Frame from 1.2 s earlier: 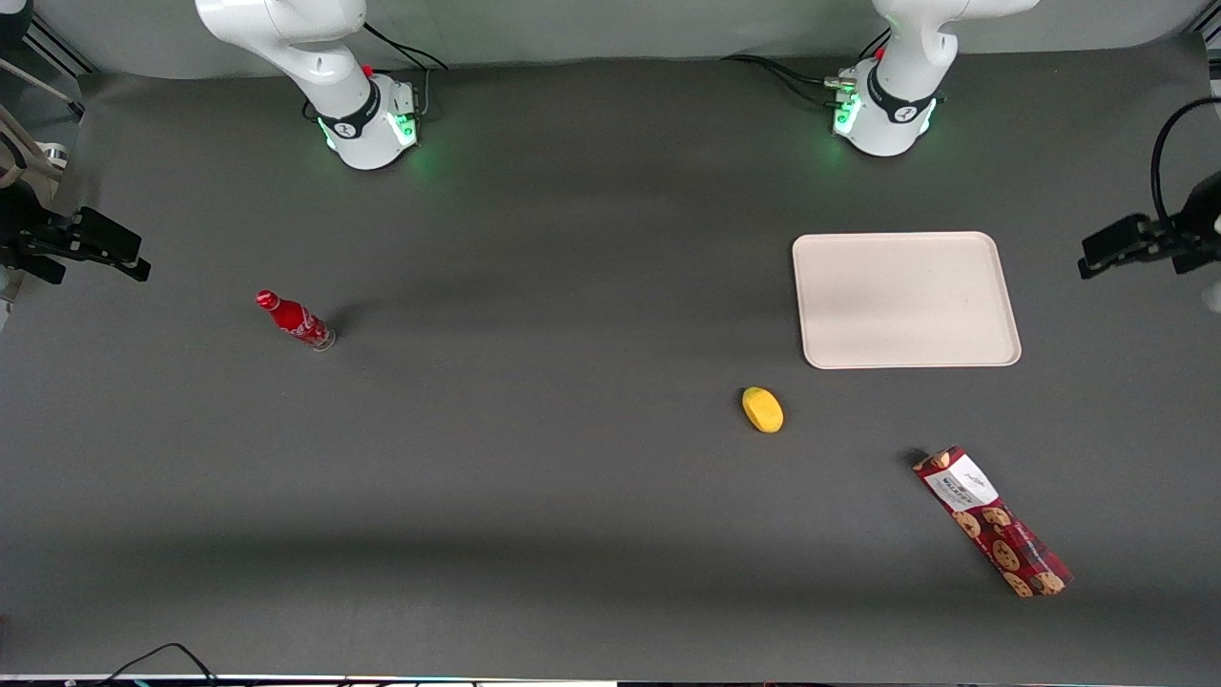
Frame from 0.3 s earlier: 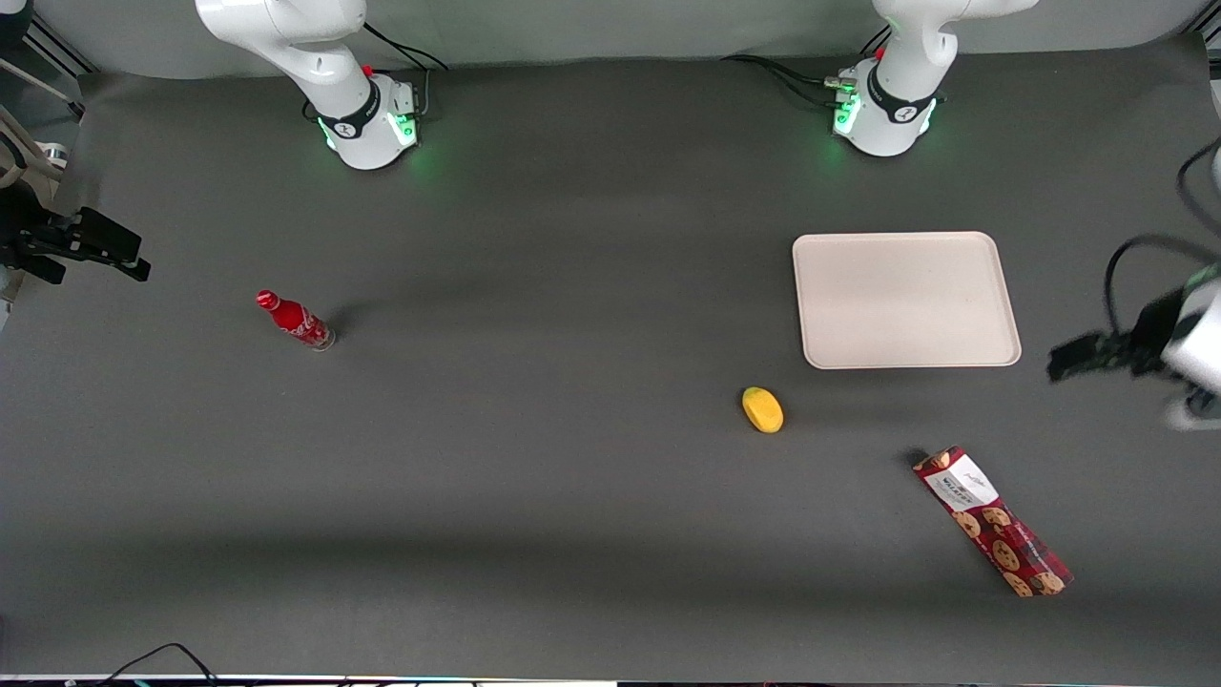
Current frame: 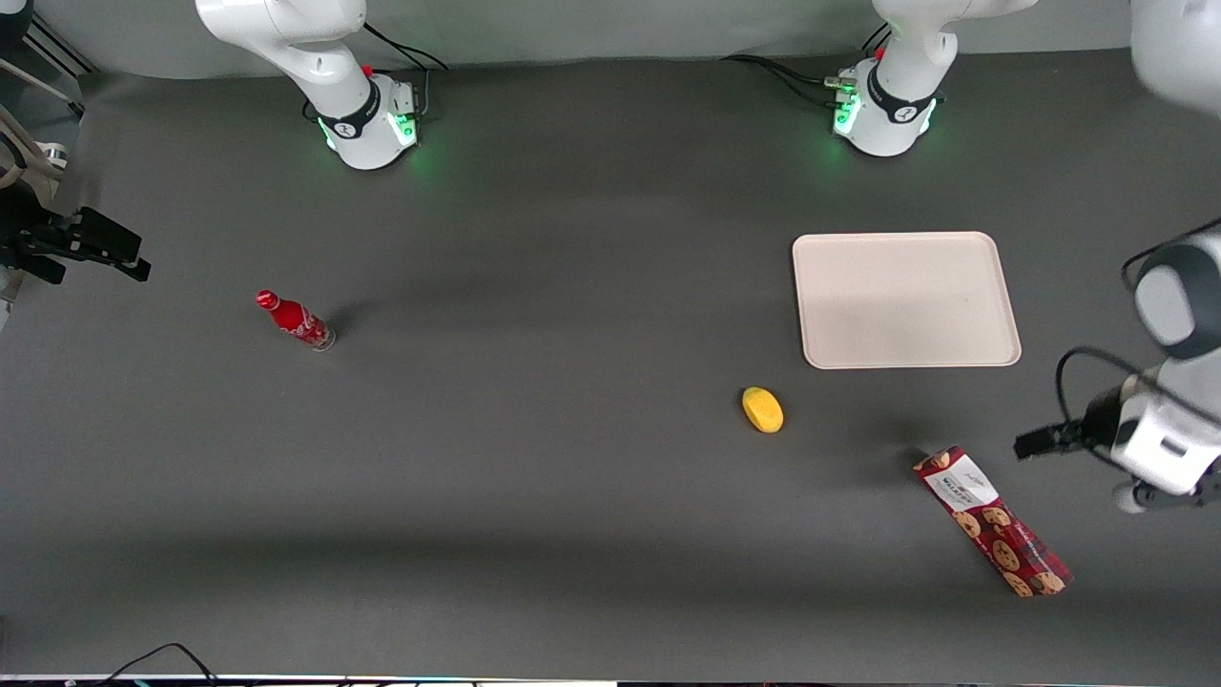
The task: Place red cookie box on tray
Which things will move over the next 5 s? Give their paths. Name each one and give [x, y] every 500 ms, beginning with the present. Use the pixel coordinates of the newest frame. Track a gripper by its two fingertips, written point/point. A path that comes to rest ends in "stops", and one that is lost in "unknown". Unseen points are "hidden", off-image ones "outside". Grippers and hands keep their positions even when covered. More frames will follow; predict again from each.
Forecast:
red cookie box: [992, 523] [992, 523] [992, 523] [1010, 504] [1037, 435] [1027, 320] [1018, 305] [1009, 294] [1001, 285] [996, 294] [996, 294]
gripper: [1018, 453]/[1079, 442] [980, 509]/[1021, 482] [967, 525]/[1000, 501] [988, 511]/[992, 509] [1043, 435]/[1046, 433] [1022, 318]/[1025, 317] [996, 283]/[999, 283] [989, 277]/[992, 277] [996, 285]/[999, 286] [981, 291]/[1008, 292] [1004, 296]/[1061, 300]

